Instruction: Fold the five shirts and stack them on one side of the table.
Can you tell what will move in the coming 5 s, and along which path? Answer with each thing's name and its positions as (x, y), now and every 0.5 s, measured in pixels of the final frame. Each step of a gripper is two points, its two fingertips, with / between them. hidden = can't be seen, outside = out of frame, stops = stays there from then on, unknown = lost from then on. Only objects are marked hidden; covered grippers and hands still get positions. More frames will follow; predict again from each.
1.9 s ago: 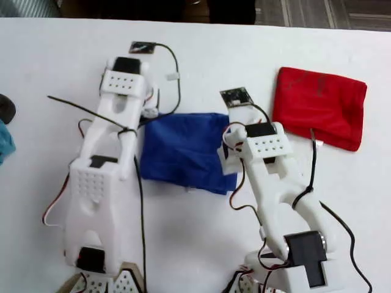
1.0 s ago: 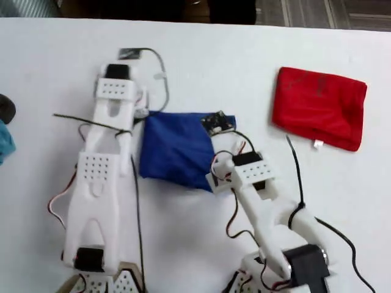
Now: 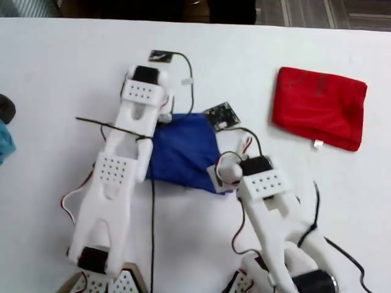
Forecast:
left gripper: (160, 121)/(153, 120) (152, 116)/(144, 115) (143, 111)/(136, 110) (137, 112)/(130, 111) (141, 134)/(133, 132) (144, 156)/(137, 154) (144, 162)/(138, 160) (140, 163)/(134, 162) (136, 162)/(130, 161) (135, 150)/(128, 149) (118, 133)/(111, 133)
right gripper: (218, 162)/(224, 159) (222, 146)/(229, 143) (226, 130)/(233, 128) (229, 118)/(236, 116) (229, 120)/(237, 118) (230, 122)/(237, 120) (230, 124)/(237, 123) (228, 126)/(235, 125) (226, 122)/(233, 120) (227, 115)/(235, 113) (224, 116)/(234, 114)

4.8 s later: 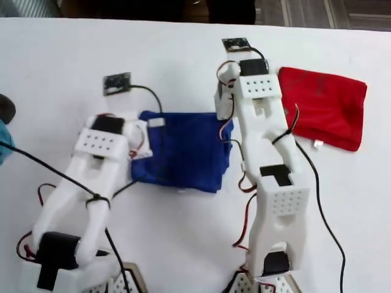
folded blue shirt: (181, 151) (181, 151) (181, 151) (181, 151) (181, 151) (193, 141) (234, 118) (293, 95) (315, 98) (327, 95) (327, 97)
left gripper: (128, 135)/(122, 134) (102, 131)/(95, 130) (82, 144)/(75, 144) (78, 148)/(71, 148) (79, 153)/(72, 153) (79, 158)/(72, 158) stops
right gripper: (227, 117)/(236, 115) (219, 116)/(231, 113) (207, 132)/(222, 127) (201, 132)/(218, 134) (206, 132)/(217, 132) (219, 121)/(225, 117) (256, 97)/(262, 93) (313, 82)/(320, 79) (341, 87)/(347, 84) (348, 85)/(354, 83) (335, 85)/(345, 83)

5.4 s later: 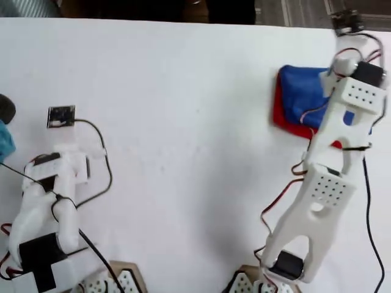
dark grey shirt with white print: (6, 109) (6, 109) (6, 109) (6, 109) (6, 109) (6, 108) (7, 107) (27, 116) (61, 133) (120, 108) (126, 115)
teal shirt: (6, 142) (6, 142) (6, 142) (6, 142) (6, 142) (6, 142) (6, 143) hidden hidden (24, 133) (28, 131)
left gripper: (78, 161)/(71, 161) (78, 161)/(71, 161) (78, 161)/(71, 161) (78, 161)/(71, 161) outside outside outside outside (100, 84)/(93, 80) (158, 53)/(150, 48) (90, 84)/(83, 83)
right gripper: (326, 85)/(338, 83) (293, 111)/(307, 110) (270, 128)/(282, 126) (248, 145)/(258, 142) (242, 164)/(251, 161) (242, 176)/(249, 173) stops

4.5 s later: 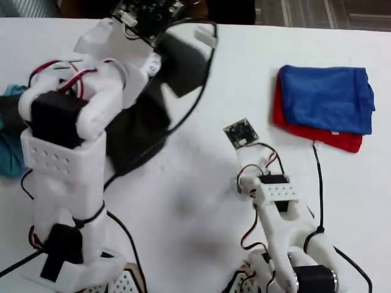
dark grey shirt with white print: (120, 108) (126, 115) (133, 122) (134, 123) stops
teal shirt: (24, 133) (28, 131) (31, 129) (31, 128) (23, 128) (13, 138) stops
left gripper: (158, 53)/(150, 48) (90, 84)/(83, 83) (23, 115)/(16, 118) (17, 130)/(10, 134) outside outside outside (54, 106)/(40, 109) (65, 103)/(52, 104) (79, 100)/(67, 99) (66, 91)/(54, 90)
right gripper: (242, 176)/(249, 173) (242, 176)/(249, 173) (242, 176)/(249, 173) (242, 176)/(249, 173) (242, 176)/(249, 173) (242, 176)/(249, 173) (242, 176)/(249, 173) (242, 176)/(249, 173) (242, 176)/(249, 173) (242, 176)/(249, 173) (220, 167)/(228, 162)

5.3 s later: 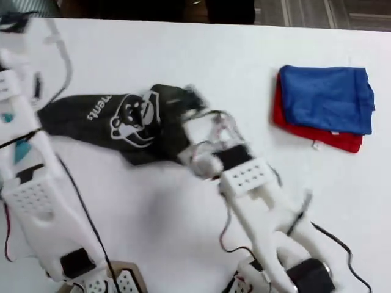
dark grey shirt with white print: (136, 123) (135, 123) (136, 120) (137, 120) (137, 119) (137, 119) (144, 115) stops
left gripper: (35, 81)/(21, 82) (5, 103)/(0, 106) (8, 105)/(2, 109) (21, 107)/(10, 111) stops
right gripper: (188, 153)/(197, 146) (166, 151)/(174, 146) (186, 123)/(195, 118) (181, 105)/(192, 100) (211, 92)/(227, 87) (168, 145)/(177, 140) (216, 113)/(227, 110) (215, 100)/(229, 96) (181, 128)/(195, 123) (161, 149)/(173, 143) (165, 149)/(172, 145)

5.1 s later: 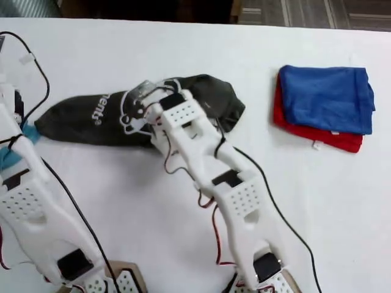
dark grey shirt with white print: (145, 114) (149, 109) (162, 108) (181, 116) (188, 117) (189, 118) (189, 118) (190, 118) (189, 113) (192, 104) (187, 96)
left gripper: (19, 108)/(8, 112) (19, 108)/(8, 112) (23, 108)/(11, 112) (59, 119)/(49, 115) (114, 142)/(109, 126) (136, 157)/(131, 142) (135, 163)/(130, 152) (135, 168)/(130, 161) (121, 152)/(116, 146) (105, 126)/(100, 119) (74, 110)/(69, 102)
right gripper: (166, 150)/(172, 145) (185, 117)/(192, 113) (219, 90)/(227, 87) (266, 91)/(275, 89) (282, 96)/(290, 94) (281, 97)/(289, 95) (281, 97)/(289, 95) (280, 97)/(288, 95) (280, 90)/(287, 88) (277, 71)/(285, 69) (285, 51)/(294, 49)

